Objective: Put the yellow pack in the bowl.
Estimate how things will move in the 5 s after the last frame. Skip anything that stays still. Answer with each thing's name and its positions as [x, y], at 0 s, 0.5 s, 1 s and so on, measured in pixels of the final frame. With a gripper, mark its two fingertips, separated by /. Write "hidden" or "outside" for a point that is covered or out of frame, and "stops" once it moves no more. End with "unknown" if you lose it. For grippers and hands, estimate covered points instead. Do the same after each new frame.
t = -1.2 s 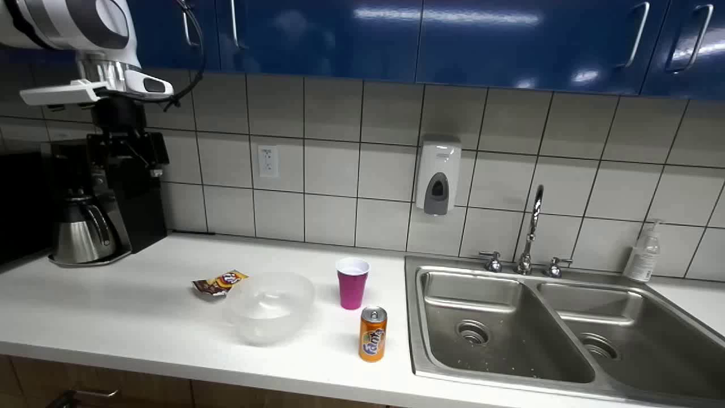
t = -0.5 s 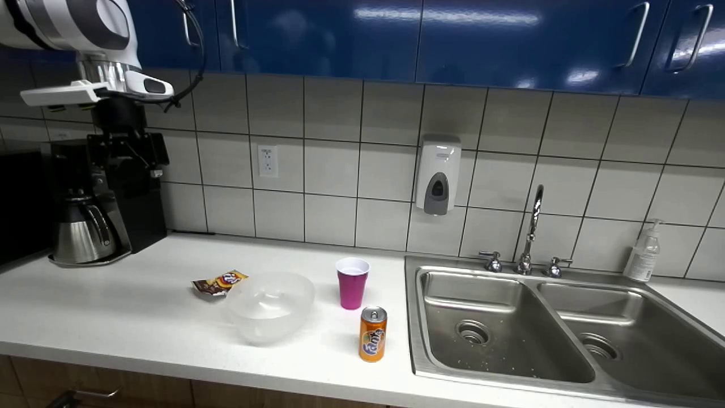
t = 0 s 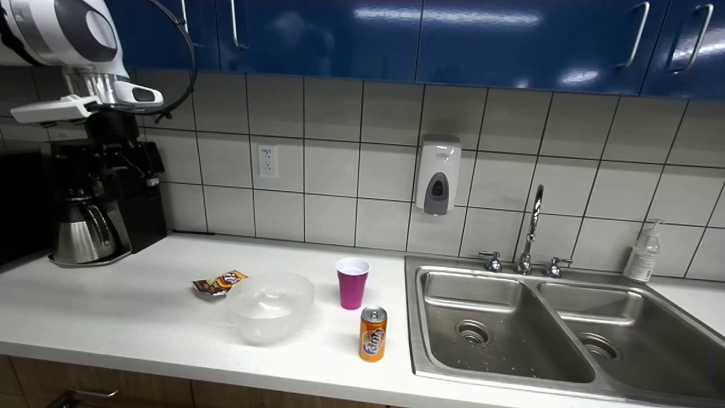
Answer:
yellow and brown candy pack: [220, 283] [220, 283] [220, 283] [220, 283] [220, 283] [220, 283] [220, 283] [220, 283] [223, 283] [223, 273] [221, 256]
gripper: [154, 197]/[116, 199] [168, 213]/[132, 214] [189, 239]/[156, 240] [202, 257]/[172, 258] [215, 268]/[187, 270] [222, 273]/[197, 274] [229, 278]/[204, 278] [231, 280]/[209, 280] [228, 282]/[219, 282] [227, 280]/[227, 280] [224, 265]/[224, 265]

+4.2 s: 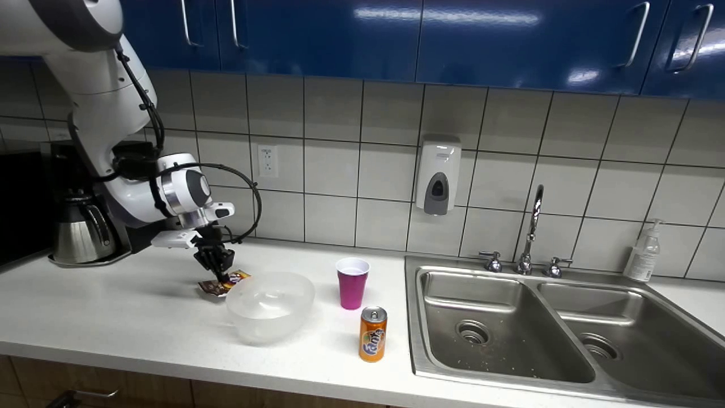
yellow and brown candy pack: [224, 283] [222, 266] [220, 249] [218, 231] [221, 218] [233, 226] [246, 243] [253, 266] [258, 290] [259, 307] [258, 309]
gripper: [227, 282]/[224, 282] [227, 278]/[227, 278] [221, 252]/[220, 252] [215, 223]/[215, 223] [220, 213]/[220, 213] [233, 219]/[232, 219] [245, 238]/[245, 238] [253, 263]/[253, 263] [259, 289]/[259, 289] [260, 301]/[253, 300] [262, 288]/[238, 285]

